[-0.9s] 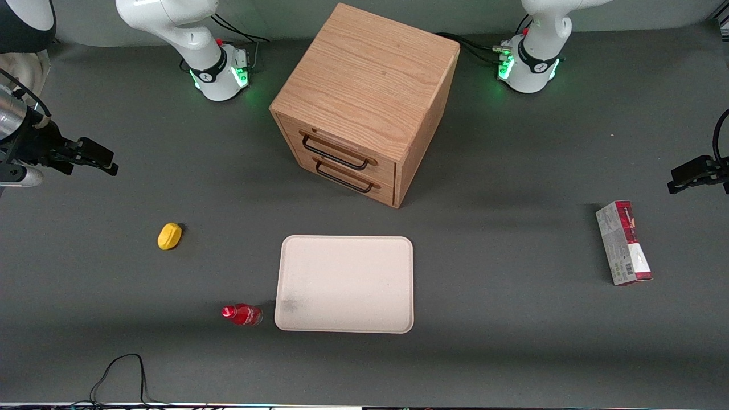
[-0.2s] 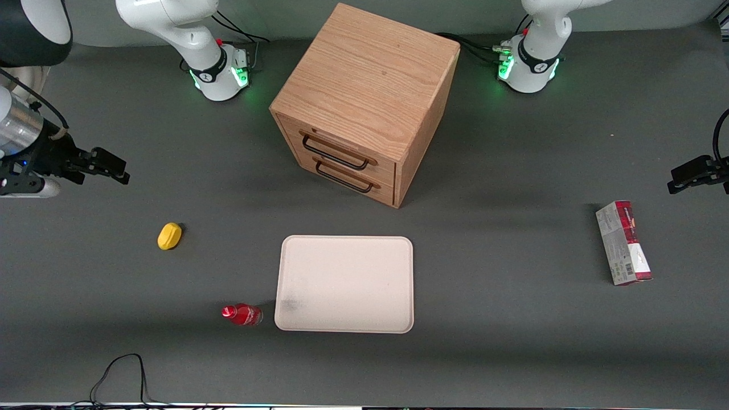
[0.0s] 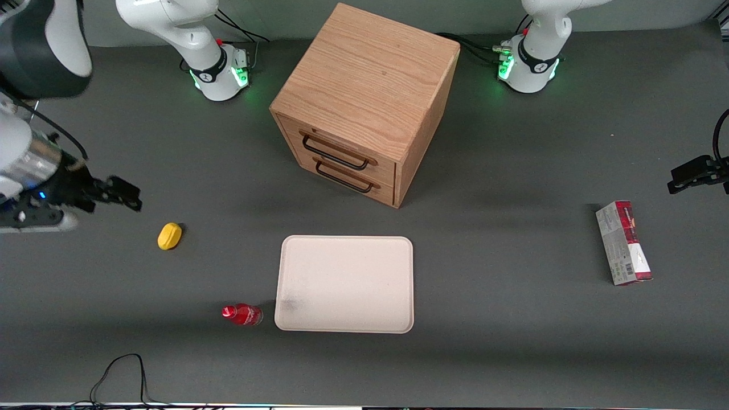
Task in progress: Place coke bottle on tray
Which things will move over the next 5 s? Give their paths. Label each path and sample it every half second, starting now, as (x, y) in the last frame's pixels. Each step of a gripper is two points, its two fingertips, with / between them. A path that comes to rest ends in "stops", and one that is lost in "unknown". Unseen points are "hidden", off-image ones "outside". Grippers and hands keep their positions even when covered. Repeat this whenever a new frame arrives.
red coke bottle: (243, 314) (243, 314) (243, 314) (243, 314) (244, 314) (232, 310) (244, 296) (266, 294) (284, 300) (293, 301) (294, 301)
gripper: (96, 208)/(139, 207) (156, 286)/(197, 282) (211, 318)/(247, 312) (220, 317)/(254, 309) (231, 316)/(245, 312) (223, 317)/(236, 315) (212, 291)/(228, 292) (262, 296)/(276, 296) (272, 298)/(285, 297) (268, 302)/(294, 300) (242, 295)/(280, 293)

